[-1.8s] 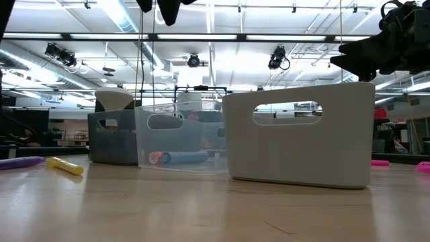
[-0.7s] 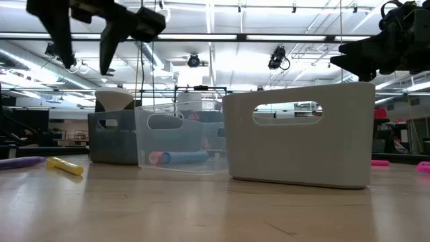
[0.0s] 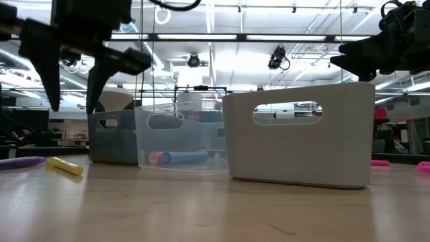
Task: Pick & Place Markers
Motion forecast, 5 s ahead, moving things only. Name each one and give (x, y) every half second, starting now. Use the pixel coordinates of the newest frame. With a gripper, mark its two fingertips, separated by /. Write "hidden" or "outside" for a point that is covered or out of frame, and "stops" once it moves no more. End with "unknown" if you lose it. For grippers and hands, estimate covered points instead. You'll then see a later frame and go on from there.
yellow marker: (64, 165) (66, 165) (68, 165) (64, 166) (50, 167) (36, 168) (38, 168) (41, 168) (41, 168) (34, 169) hidden
dark gray bin: (133, 136) (133, 136) (133, 136) (129, 137) (120, 137) (110, 137) (108, 137) stops
white plastic bin: (299, 136) (299, 136) (299, 136) (301, 136) (306, 136) (312, 136) stops
robot's left gripper: (86, 115)/(58, 113) (80, 151)/(50, 151) (81, 170)/(53, 172) (81, 169)/(53, 173) (48, 174)/(12, 176) (50, 172)/(14, 174) (52, 158)/(17, 160) (33, 166)/outside (48, 162)/(9, 166) (33, 177)/outside outside

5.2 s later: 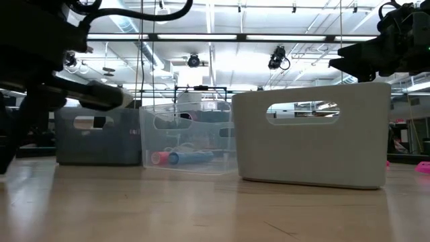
yellow marker: hidden (15, 122) (83, 61) (110, 69) (133, 80) (139, 103) hidden (136, 159) stops
robot's left gripper: outside (19, 126)/(16, 126) (85, 62)/(84, 62) (113, 69)/(113, 69) (131, 84)/(131, 84) (142, 104)/(142, 104) (137, 125)/(137, 125) (138, 136)/(133, 135) (142, 135)/(131, 135) (144, 105)/(133, 106) (126, 88)/(120, 86)

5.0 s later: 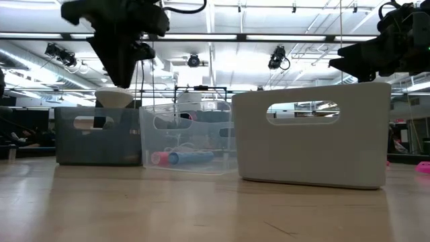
robot's left gripper: (126, 88)/(120, 86) (110, 81)/(104, 76) (57, 70)/(44, 63) outside outside outside outside outside outside outside outside

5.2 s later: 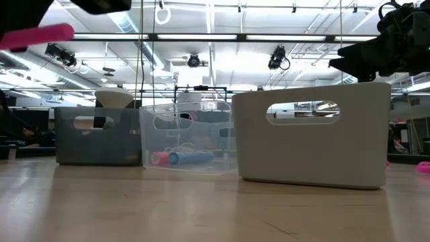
pink marker: (27, 38) (5, 16) (16, 17) (73, 22) (122, 77) (151, 93) hidden hidden hidden (133, 157) (133, 157)
robot's left gripper: (3, 55)/outside (6, 6)/(1, 4) outside (66, 26)/(64, 25) (124, 81)/(123, 81) (152, 95)/(152, 95) (137, 123)/(136, 123) (132, 143)/(130, 143) (134, 143)/(125, 143) (144, 131)/(134, 132) (149, 112)/(142, 113)

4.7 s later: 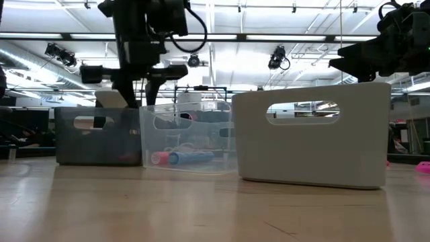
robot's left gripper: (151, 119)/(141, 120) (146, 112)/(141, 113) (129, 112)/(131, 112) (118, 104)/(121, 103) (83, 91)/(85, 89) (45, 85)/(46, 82) outside outside outside outside outside

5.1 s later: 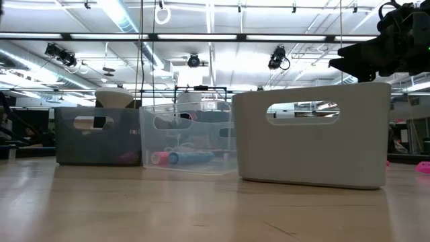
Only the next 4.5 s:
teal marker: hidden hidden hidden hidden hidden hidden hidden (3, 48) (135, 30) (205, 3)
robot's left gripper: outside outside outside outside outside outside outside outside (111, 50)/(110, 48) outside
robot's right gripper: (336, 54)/(329, 63) (336, 54)/(329, 63) (336, 54)/(329, 63) (336, 54)/(329, 63) (336, 54)/(329, 63) (336, 54)/(329, 63) (336, 54)/(329, 63) (336, 54)/(329, 63) (336, 52)/(329, 61) (343, 13)/(334, 30)

